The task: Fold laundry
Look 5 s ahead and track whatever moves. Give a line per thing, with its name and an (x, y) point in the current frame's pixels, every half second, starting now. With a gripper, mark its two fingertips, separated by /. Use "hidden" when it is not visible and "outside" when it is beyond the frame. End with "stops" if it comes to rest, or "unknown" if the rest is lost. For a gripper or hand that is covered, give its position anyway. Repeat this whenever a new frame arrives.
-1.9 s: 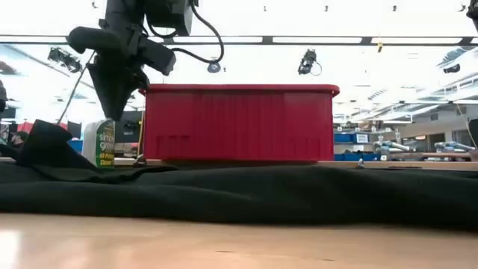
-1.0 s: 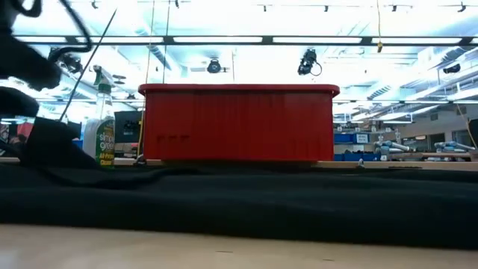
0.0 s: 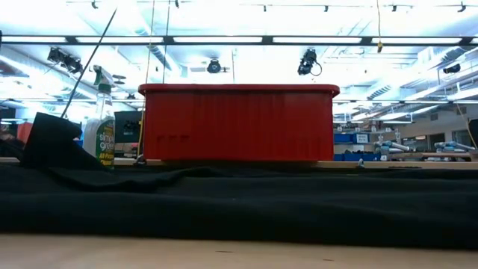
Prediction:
robot's left gripper: outside outside outside outside outside (28, 124)/(42, 100) (41, 129)/(48, 111) (48, 134)/(48, 133) (62, 101)/(62, 101) (112, 67)/(112, 67) (132, 74)/(132, 74)
robot's right gripper: outside outside outside outside outside outside (429, 98)/(433, 108) (244, 88)/(247, 101) (142, 145)/(147, 147) (122, 139)/(132, 144) (124, 143)/(145, 155)

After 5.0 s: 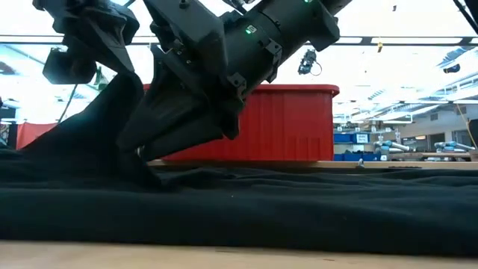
black garment: (232, 200) (230, 199) (217, 189) (216, 191) (232, 204) (236, 205) (236, 205) (236, 205) (237, 205) stops
robot's left gripper: (132, 74)/(132, 74) (137, 74)/(137, 74) (37, 64)/(37, 64) outside outside outside (17, 153)/(20, 146) (53, 118)/(59, 108) outside (22, 176)/(29, 173) (35, 166)/(43, 162)
robot's right gripper: (124, 143)/(145, 155) (139, 153)/(156, 159) (183, 109)/(183, 110) (136, 112)/(139, 120) (143, 111)/(160, 154) (146, 124)/(166, 164) (145, 153)/(168, 174) (155, 150)/(177, 169) (148, 139)/(169, 162) (172, 163)/(192, 179) (199, 163)/(212, 166)

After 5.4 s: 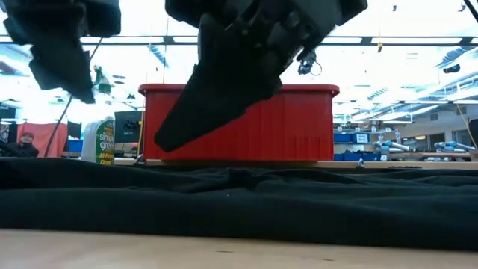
black garment: (239, 201) (239, 201) (239, 201) (240, 202) (240, 206) (239, 216) stops
robot's left gripper: (87, 105)/(84, 91) (53, 157)/(50, 148) (43, 183)/(43, 178) (53, 183)/(56, 176) (32, 167)/(33, 159) outside (57, 108)/(63, 99) (159, 137)/(168, 132) (160, 179)/(173, 178) (159, 177)/(159, 177) (158, 151)/(158, 151)
robot's right gripper: (160, 138)/(164, 143) (135, 192)/(141, 190) (138, 174)/(139, 175) (152, 173)/(157, 180) (244, 137)/(261, 145) (292, 187)/(308, 198) (269, 81)/(282, 99) (316, 104)/(327, 109) (356, 116)/(369, 114) (422, 143)/(430, 141) (449, 182)/(455, 180)

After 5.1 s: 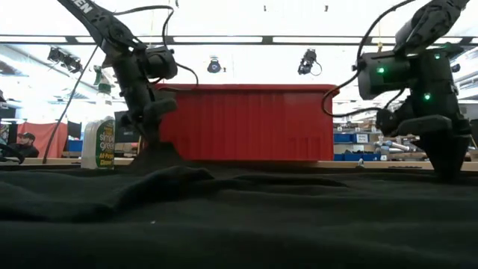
black garment: (239, 217) (239, 195) (232, 189) (230, 191) (223, 179) (223, 180) (218, 181) (213, 182) (221, 187) (232, 193) (235, 195)
robot's left gripper: (158, 150)/(158, 150) (169, 89)/(169, 89) (85, 45)/(85, 45) outside (15, 50)/(15, 50) (89, 61)/(89, 61) (95, 53)/(95, 53) (3, 8)/(3, 8) outside outside outside
robot's right gripper: (448, 187)/(454, 185) (420, 145)/(420, 145) (467, 125)/(467, 125) outside outside (426, 135)/(426, 135) (430, 136)/(430, 136) outside outside (264, 60)/(267, 87) (105, 96)/(117, 115)

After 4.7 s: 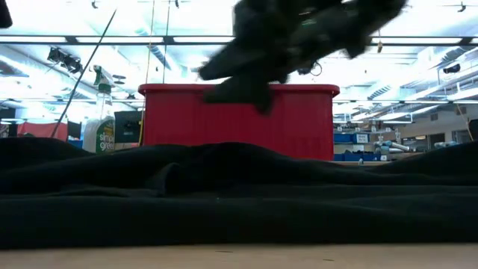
black garment: (236, 196) (235, 195) (233, 194) (232, 193) (233, 194) (230, 192) (226, 188) (234, 194) (237, 196) (241, 194) (279, 195)
robot's left gripper: outside outside outside outside outside outside outside (45, 119)/(49, 121) (50, 148)/(59, 143) (44, 201)/(60, 198) (143, 182)/(152, 183)
robot's right gripper: (198, 75)/(202, 98) (70, 118)/(85, 136) (61, 143)/(64, 147) (94, 125)/(95, 126) (90, 133)/(91, 134) (138, 167)/(138, 167) (144, 114)/(145, 115) (162, 127)/(168, 134) (254, 143)/(262, 150) (370, 191)/(368, 188) (288, 183)/(303, 195)

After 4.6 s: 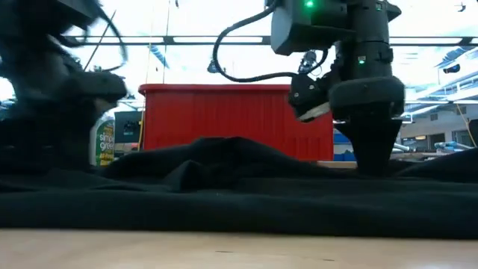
black garment: (242, 194) (289, 195) (317, 195) (318, 196) (320, 195) (323, 195) (323, 195) (325, 193) (324, 194) (314, 205) (314, 205)
robot's left gripper: (66, 199)/(81, 197) (149, 179)/(157, 180) (159, 138)/(166, 137) (234, 108)/(248, 91) (252, 195)/(273, 181) (238, 159)/(258, 144) (223, 82)/(239, 64) (226, 49)/(236, 34) (248, 11)/outside outside outside
robot's right gripper: (379, 203)/(379, 199) (284, 176)/(299, 188) (402, 150)/(406, 151) outside outside outside outside outside outside outside outside

